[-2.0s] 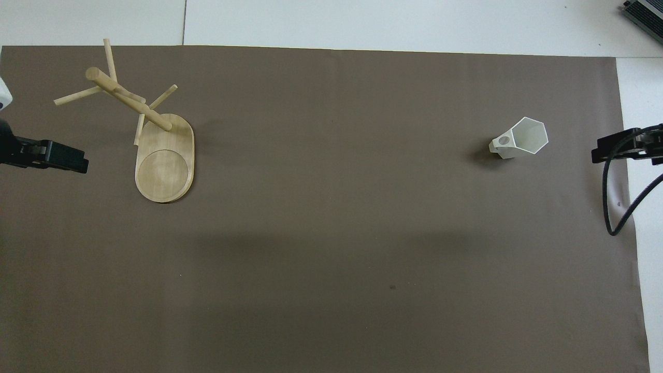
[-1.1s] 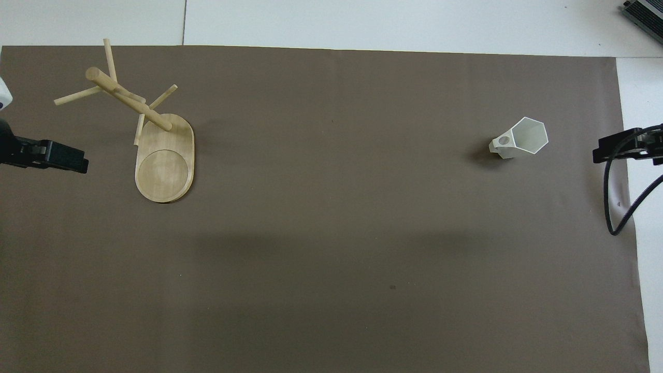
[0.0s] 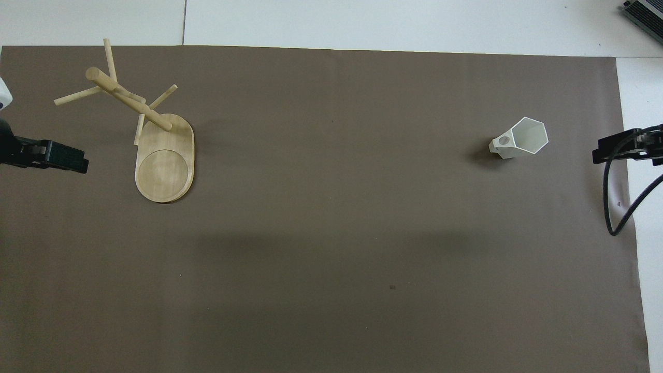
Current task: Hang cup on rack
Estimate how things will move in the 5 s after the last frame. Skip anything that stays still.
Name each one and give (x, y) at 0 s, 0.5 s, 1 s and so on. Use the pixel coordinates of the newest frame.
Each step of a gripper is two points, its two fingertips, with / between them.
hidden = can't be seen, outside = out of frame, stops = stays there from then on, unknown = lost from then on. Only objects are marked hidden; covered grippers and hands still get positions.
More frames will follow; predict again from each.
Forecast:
robot's right gripper: (654, 159)/(598, 157) (652, 156)/(596, 154) (649, 147)/(595, 143) (617, 147)/(569, 144) (591, 137)/(548, 136) (579, 132)/(538, 132) (572, 133)/(532, 134) (568, 137)/(529, 137) (565, 140)/(527, 139) (565, 141)/(527, 139) (559, 143)/(529, 140)

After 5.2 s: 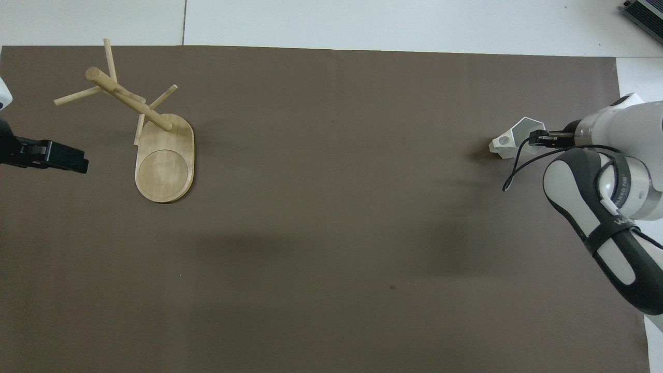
white faceted cup: (521, 138) (523, 139) (524, 139) (524, 139) (523, 139) (525, 136) (506, 125) (483, 113) (436, 111) (379, 117) (325, 124)
robot's left gripper: (83, 165)/(26, 160) (83, 165)/(27, 160) (84, 167)/(27, 163) (89, 171)/(33, 166) (89, 174)/(32, 169) (88, 175)/(31, 174) (92, 189)/(35, 193) (122, 199)/(72, 222) (151, 202)/(120, 249) (178, 184)/(163, 241) (188, 156)/(187, 213)
robot's right gripper: (555, 143)/(531, 141) (551, 144)/(534, 142) (547, 144)/(536, 143) (542, 142)/(538, 142) (542, 142)/(538, 142) (544, 140)/(540, 140) (542, 131)/(538, 130) (509, 119)/(505, 118) (460, 118)/(456, 117) (405, 130)/(401, 128) (346, 134)/(342, 132)

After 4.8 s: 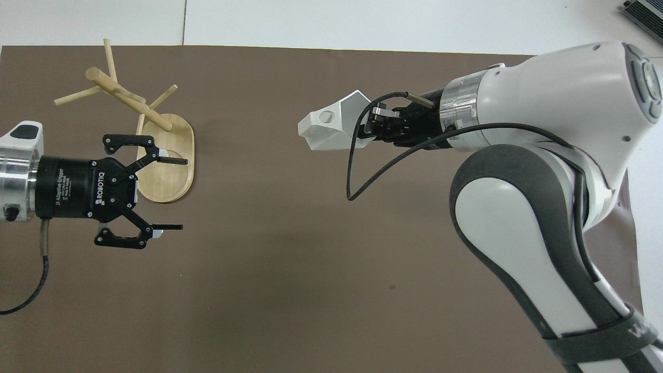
white faceted cup: (339, 122) (301, 128) (266, 141) (259, 145) (258, 146) (258, 144) (257, 144) (252, 143) (244, 140) (226, 118) (208, 111)
robot's left gripper: (185, 166)/(179, 225) (198, 139)/(202, 194) (222, 118)/(234, 169) (237, 120)/(249, 171) (239, 121)/(251, 171) (249, 130)/(256, 166) (249, 129)/(256, 165) (242, 130)/(250, 166) (230, 127)/(238, 162) (215, 126)/(228, 157) (189, 123)/(210, 143)
robot's right gripper: (366, 134)/(362, 132) (330, 141)/(326, 139) (295, 154)/(291, 152) (288, 158)/(283, 156) (288, 158)/(283, 156) (289, 155)/(285, 153) (300, 162)/(273, 150) (311, 165)/(268, 146) (332, 149)/(290, 130) (385, 119)/(344, 106) (441, 100)/(401, 85)

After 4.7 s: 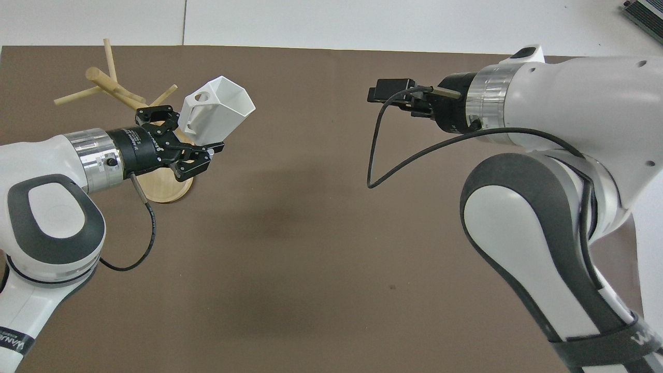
white faceted cup: (215, 111) (201, 112) (187, 114) (173, 113) (163, 109) (157, 106) (156, 106) (158, 106) (158, 106) (153, 106) (147, 106)
robot's left gripper: (202, 117)/(220, 142) (183, 124)/(206, 142) (174, 125)/(198, 141) (163, 128)/(187, 142) (154, 124)/(179, 138) (145, 121)/(171, 134) (145, 121)/(171, 133) (147, 120)/(173, 133) (146, 122)/(173, 134) (143, 122)/(170, 133) (138, 122)/(165, 131)
robot's right gripper: (412, 108)/(372, 95) (471, 93)/(432, 78) (549, 82)/(507, 74) (607, 100)/(563, 96) (626, 121)/(582, 116) (638, 138)/(590, 136) (641, 152)/(592, 150) (643, 160)/(593, 160) (645, 165)/(593, 165) (653, 162)/(600, 160) (662, 161)/(607, 159)

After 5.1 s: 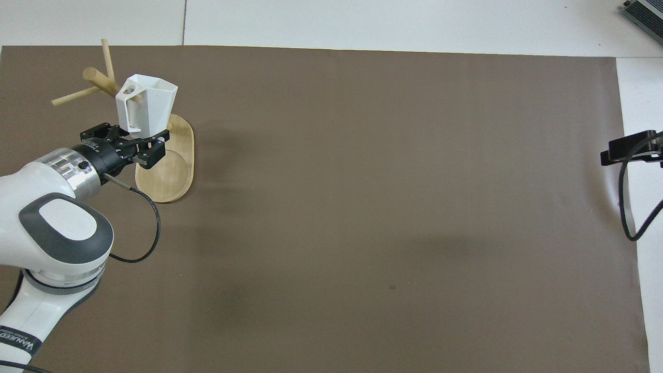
robot's left gripper: (138, 122)/(165, 131) (129, 122)/(163, 133) (112, 118)/(151, 129) (99, 117)/(139, 138) (93, 123)/(124, 162) (81, 123)/(91, 175) (98, 144)/(68, 187) (124, 172)/(73, 186) (80, 185)/(18, 186) (88, 176)/(28, 176) (92, 175)/(33, 174)

